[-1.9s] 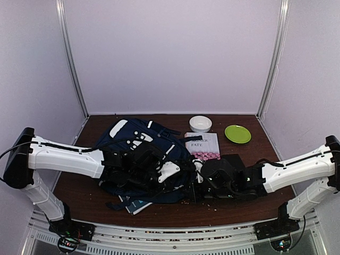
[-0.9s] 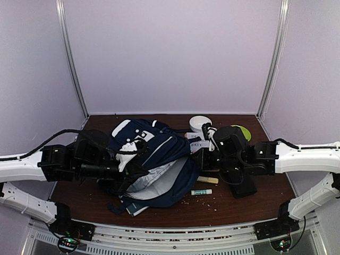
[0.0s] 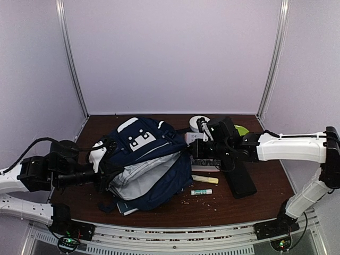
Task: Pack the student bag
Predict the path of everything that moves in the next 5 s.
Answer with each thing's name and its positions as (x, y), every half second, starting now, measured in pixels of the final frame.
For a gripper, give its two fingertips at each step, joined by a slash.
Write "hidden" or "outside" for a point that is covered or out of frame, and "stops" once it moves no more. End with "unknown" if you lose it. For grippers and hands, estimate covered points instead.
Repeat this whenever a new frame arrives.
navy blue backpack: (146, 163) (145, 165) (143, 167) (142, 169) (141, 170) (139, 170) (136, 170) (135, 170) (138, 168) (141, 167) (143, 166)
teal Humor book: (148, 187) (148, 187) (148, 187) (148, 187) hidden hidden hidden (149, 187) (151, 186) (153, 186) (157, 186)
left gripper: (124, 168)/(123, 171) (126, 178)/(118, 189) (157, 178)/(147, 187) (172, 177)/(163, 184) (170, 173)/(165, 178) (166, 171)/(163, 175) (156, 172)/(154, 175) (154, 170)/(151, 173) (164, 161)/(162, 163) (175, 151)/(172, 154) (162, 169)/(155, 175)
right gripper: (185, 148)/(185, 151) (188, 155)/(188, 157) (186, 158)/(186, 160) (185, 161)/(185, 163) (183, 163)/(183, 166) (180, 162)/(180, 165) (175, 156)/(175, 159) (173, 155)/(173, 158) (174, 163)/(174, 166) (175, 170)/(175, 174) (179, 170)/(179, 173)

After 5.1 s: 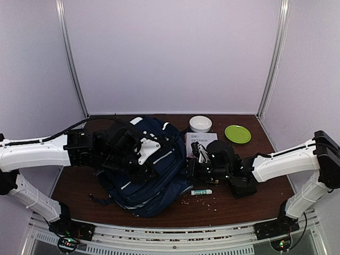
navy blue backpack: (143, 166) (146, 166) (147, 166) (142, 156) (137, 156) (137, 157) (142, 157) (137, 154) (132, 150) (128, 149) (124, 150)
left gripper: (158, 174)/(150, 181) (157, 184)/(143, 192) (160, 190)/(156, 194) (138, 159)/(135, 162) (118, 137)/(117, 139) (120, 136)/(118, 138) (133, 143)/(131, 145) (125, 132)/(123, 134) (115, 120)/(113, 122) (109, 116)/(107, 119) (103, 117)/(101, 119)
right gripper: (180, 170)/(180, 173) (183, 168)/(183, 172) (183, 168)/(183, 172) (174, 152)/(174, 155) (170, 139)/(170, 142) (223, 152)/(225, 161) (244, 170)/(249, 178) (237, 160)/(241, 168) (227, 147)/(231, 157) (209, 147)/(217, 158) (211, 150)/(218, 159)

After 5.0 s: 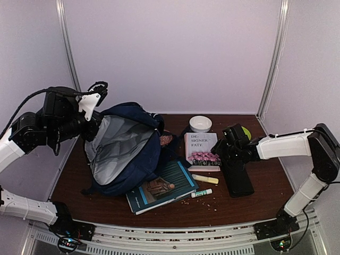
navy blue backpack: (124, 150) (123, 152) (123, 153) (123, 154) (123, 154) (127, 155) (132, 154) (137, 153) (140, 155) (143, 158) (144, 159)
white Designer Fate book with pink flowers: (203, 151) (199, 151) (197, 151) (196, 151) (198, 143) (199, 144) (196, 154) (179, 171) (156, 170) (140, 160) (135, 151)
teal Humor book: (161, 186) (159, 188) (158, 189) (157, 189) (157, 189) (157, 189) (156, 189) stops
left gripper: (103, 116)/(101, 119) (100, 120)/(98, 122) (100, 121)/(98, 123) (100, 121)/(99, 124) (101, 122)/(100, 124) (108, 123)/(107, 126) (121, 125)/(119, 128) (133, 129)/(131, 132) (132, 133)/(130, 135) stops
right gripper: (211, 150)/(218, 159) (209, 152)/(215, 160) (207, 153)/(212, 160) (208, 154)/(212, 160) (211, 146)/(213, 150) (217, 146)/(219, 150) (219, 156)/(221, 159) (203, 170)/(205, 173) (174, 166)/(177, 169) (156, 154)/(158, 157) (151, 144)/(155, 149)

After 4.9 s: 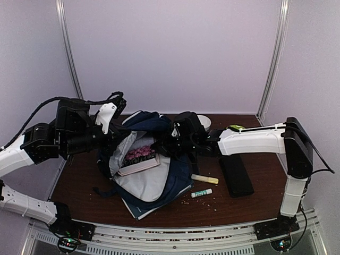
navy blue backpack: (144, 159) (144, 160) (144, 157) (146, 158) (148, 157) (150, 155) (151, 154) (147, 157) (152, 154) (153, 150) (137, 148)
white Designer Fate book with pink flowers: (135, 150) (133, 152) (135, 151) (138, 151) (140, 151) (140, 149) (139, 144) (133, 146) (138, 146) (143, 149) (133, 150)
left gripper: (131, 131)/(129, 133) (133, 133)/(131, 135) (141, 125)/(139, 128) (144, 124)/(143, 127) (148, 124)/(146, 127) (147, 123)/(146, 126) (147, 124)/(145, 127) (145, 129)/(144, 131) (135, 116)/(134, 118) (133, 108)/(131, 111) (111, 105)/(110, 107)
right gripper: (151, 146)/(154, 149) (153, 140)/(161, 151) (144, 152)/(154, 165) (149, 149)/(160, 163) (151, 148)/(161, 161) (152, 144)/(161, 156) (150, 139)/(158, 150) (145, 138)/(151, 151) (148, 134)/(159, 152) (160, 129)/(171, 148) (201, 118)/(213, 136)

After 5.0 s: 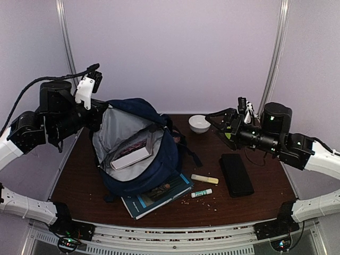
navy blue backpack: (135, 148) (133, 156) (123, 154) (109, 154) (109, 158) (112, 163) (112, 161) stops
white Designer Fate book with pink flowers: (131, 150) (128, 154) (120, 153) (105, 155) (104, 157) (107, 160) (107, 158) stops
teal Humor book: (154, 188) (155, 188) (155, 188) (150, 192) (149, 193) (150, 192) (149, 192) (148, 192) (146, 192) (143, 190) (142, 190)
left gripper: (108, 105)/(107, 107) (108, 111)/(107, 114) (95, 113)/(94, 115) (80, 113)/(79, 115) (85, 115)/(84, 118) (97, 119)/(96, 122) (94, 116)/(93, 119) (93, 115)/(92, 117) stops
right gripper: (205, 117)/(218, 134) (166, 136)/(170, 147) (153, 126)/(155, 135) (133, 126)/(136, 132) (153, 146)/(156, 152) (184, 173)/(189, 180) (172, 186)/(177, 192) (167, 188)/(173, 194) (162, 190)/(168, 196) (160, 187)/(165, 193) (158, 185)/(163, 191)

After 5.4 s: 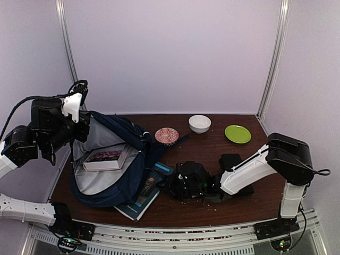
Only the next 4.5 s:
navy blue backpack: (111, 160) (111, 160) (111, 160) (111, 160) (111, 152) (114, 155) (119, 162) (123, 168) (125, 167) (126, 169)
white Designer Fate book with pink flowers: (106, 157) (106, 157) (106, 157) (106, 157) (107, 152) (110, 154) (113, 158) (119, 161) (119, 160) (123, 161)
teal Humor book: (140, 190) (140, 190) (139, 190) (144, 192) (165, 200) (184, 183) (201, 159) (178, 178) (147, 198) (123, 206)
left gripper: (90, 114)/(89, 117) (90, 114)/(89, 117) (90, 114)/(89, 117) (90, 114)/(89, 117) (92, 106)/(91, 109) (100, 109)/(99, 112) (108, 116)/(107, 118) (120, 121)/(119, 124) (122, 121)/(121, 123) (117, 127)/(116, 130)
right gripper: (156, 184)/(161, 190) (156, 184)/(161, 190) (154, 185)/(159, 190) (161, 188)/(164, 192) (184, 193)/(186, 196) (204, 176)/(206, 179) (222, 152)/(224, 154) (198, 168)/(201, 171) (166, 186)/(169, 189) (140, 190)/(143, 193)

